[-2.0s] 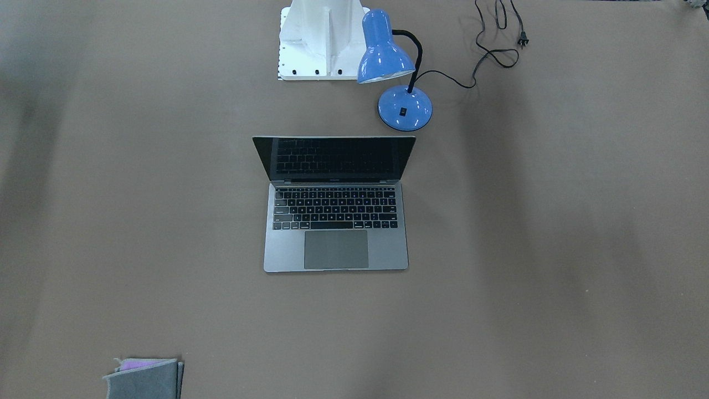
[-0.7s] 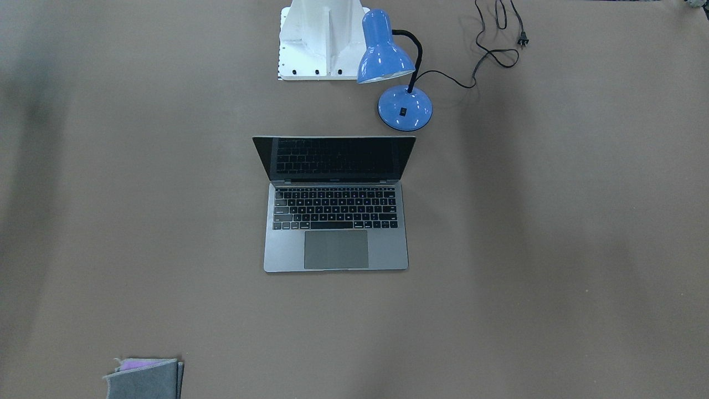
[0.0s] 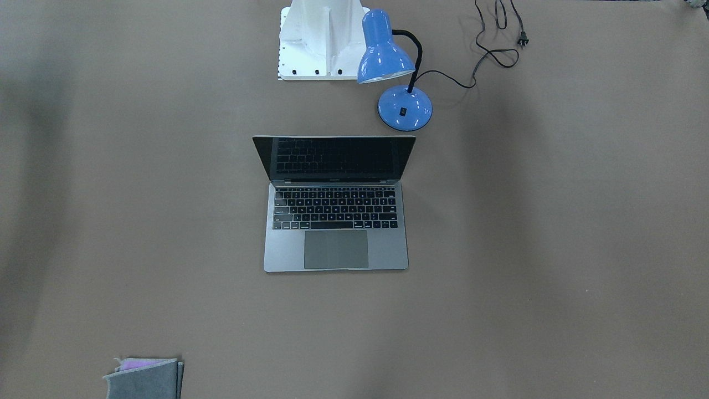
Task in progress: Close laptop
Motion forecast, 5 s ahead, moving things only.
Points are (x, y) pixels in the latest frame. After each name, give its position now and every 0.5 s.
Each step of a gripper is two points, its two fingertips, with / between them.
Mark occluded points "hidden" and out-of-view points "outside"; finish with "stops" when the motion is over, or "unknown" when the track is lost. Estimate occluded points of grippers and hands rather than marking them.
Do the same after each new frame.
silver laptop: (336, 203) (336, 203) (336, 203) (336, 203) (336, 203) (336, 203) (336, 203) (336, 203) (336, 203) (336, 209) (336, 218)
robot's left gripper: outside outside (643, 184)/(602, 157) (521, 166)/(486, 140) (455, 146)/(419, 124) (411, 123)/(399, 117) (398, 122)/(398, 122) (397, 126)/(397, 126) (395, 127)/(395, 127) (392, 131)/(392, 131) (385, 147)/(385, 147)
robot's right gripper: outside outside outside (75, 125)/(31, 130) (157, 108)/(117, 109) (193, 89)/(176, 89) (221, 83)/(221, 83) (259, 94)/(259, 94) (273, 126)/(273, 126) (273, 150)/(273, 150) (271, 163)/(271, 163)

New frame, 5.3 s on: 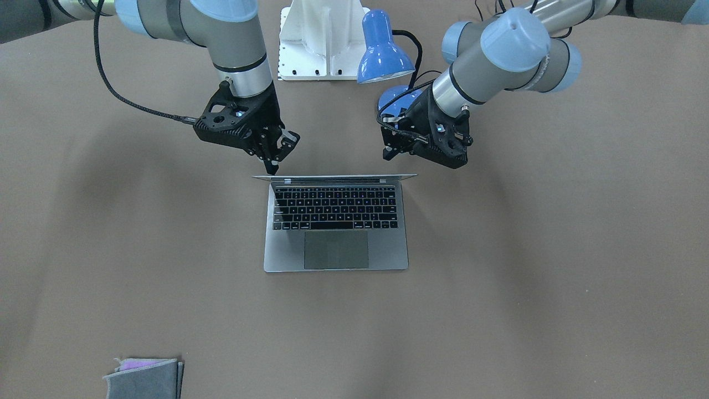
robot's left gripper: (382, 161)/(382, 161) (384, 182)/(384, 182) (387, 209)/(387, 209) (389, 232)/(389, 232) (395, 243)/(395, 243) (401, 252)/(401, 252) (399, 253)/(399, 253) (399, 253)/(399, 253) (403, 255)/(402, 255) (463, 245)/(446, 240) (630, 213)/(581, 197)
robot's right gripper: (272, 174)/(272, 174) (275, 194)/(275, 194) (273, 207)/(273, 207) (279, 217)/(279, 217) (284, 236)/(284, 236) (284, 247)/(284, 247) (283, 254)/(283, 254) (284, 255)/(284, 255) (275, 260)/(275, 260) (202, 248)/(190, 246) (65, 217)/(19, 217)

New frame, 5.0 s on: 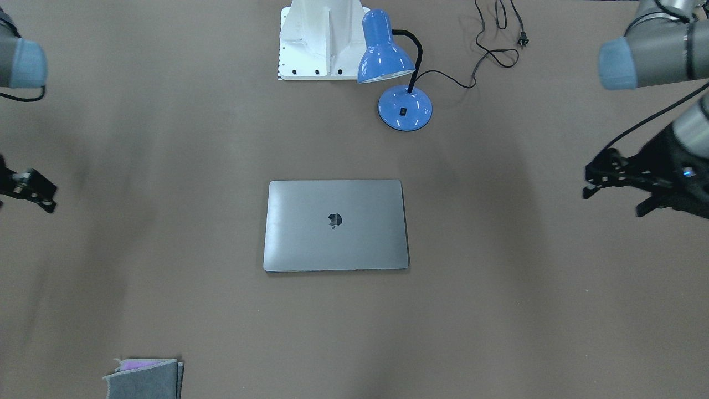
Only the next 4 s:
robot's left gripper: (630, 213)/(581, 197) outside outside outside outside outside outside stops
robot's right gripper: (65, 217)/(19, 217) outside outside outside outside outside stops

